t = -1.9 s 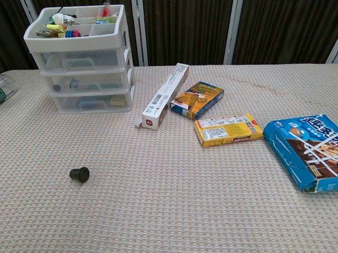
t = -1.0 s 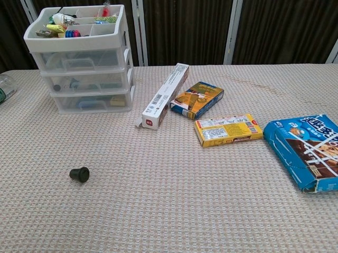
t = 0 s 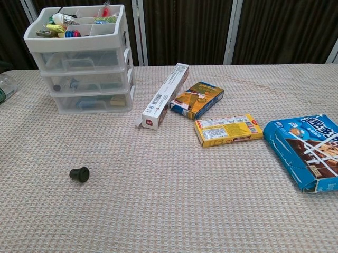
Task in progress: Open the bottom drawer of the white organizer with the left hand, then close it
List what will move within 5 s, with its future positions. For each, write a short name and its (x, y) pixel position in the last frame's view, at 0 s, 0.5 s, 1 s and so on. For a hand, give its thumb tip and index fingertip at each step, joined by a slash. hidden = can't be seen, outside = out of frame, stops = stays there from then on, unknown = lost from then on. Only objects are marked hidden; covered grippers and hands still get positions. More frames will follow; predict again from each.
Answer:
translucent plastic drawer: (87, 81) (87, 81) (87, 81) (87, 81) (87, 81) (87, 81) (87, 81) (87, 81) (87, 83) (85, 90) (83, 94)
grey and black robot hand: outside outside (65, 102)/(79, 91) (72, 98)/(85, 90) (77, 96)/(88, 88) (82, 96)/(91, 90) (87, 95)/(96, 91) (91, 94)/(99, 91) (91, 98)/(102, 94) (77, 110)/(96, 107) (49, 112)/(75, 101)

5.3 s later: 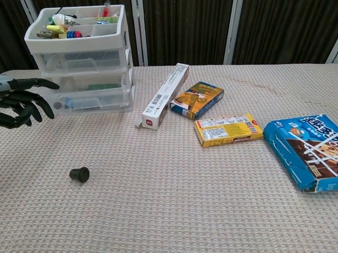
translucent plastic drawer: (83, 95) (83, 95) (83, 95) (83, 97) (83, 102) stops
grey and black robot hand: (30, 108)/(59, 87) (36, 85)/(62, 60) (46, 104)/(66, 95) (52, 109)/(68, 104) (51, 113)/(69, 111) (50, 114)/(71, 105) (41, 111)/(70, 61) (34, 150)/(72, 108) (43, 183)/(78, 149) (58, 184)/(85, 158) (67, 181)/(85, 163)

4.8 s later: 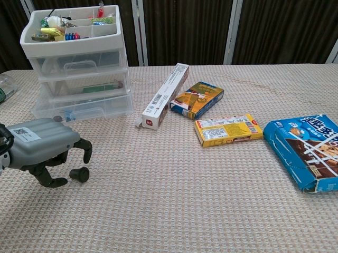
small black rubber stopper: (80, 174) (81, 175) (83, 175) (89, 162) (91, 104) (77, 81) (88, 109) (88, 109) (88, 109) (88, 108) (86, 104)
grey and black robot hand: (67, 181)/(86, 162) (70, 180)/(85, 165) (77, 178)/(87, 169) (83, 165)/(93, 156) (85, 107)/(95, 97) (72, 84)/(80, 75) (71, 99)/(90, 70) (55, 103)/(90, 98) (42, 137)/(90, 131) (46, 150)/(91, 149) (49, 145)/(91, 141)

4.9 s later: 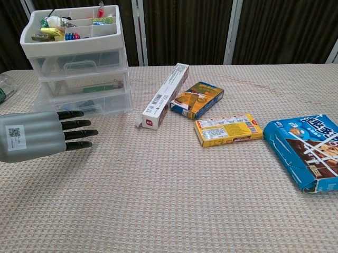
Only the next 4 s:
small black rubber stopper: (88, 107) (81, 94) (80, 88) (80, 87) (78, 83) stops
translucent plastic drawer: (82, 102) (78, 92) (79, 86) (78, 84) (76, 82) stops
grey and black robot hand: (50, 148)/(92, 144) (46, 133)/(87, 130) (46, 126)/(84, 121) (49, 124)/(84, 117) (52, 118)/(83, 111) (60, 117)/(90, 110) (65, 115)/(95, 108) (53, 118)/(85, 100) (3, 126)/(42, 65)

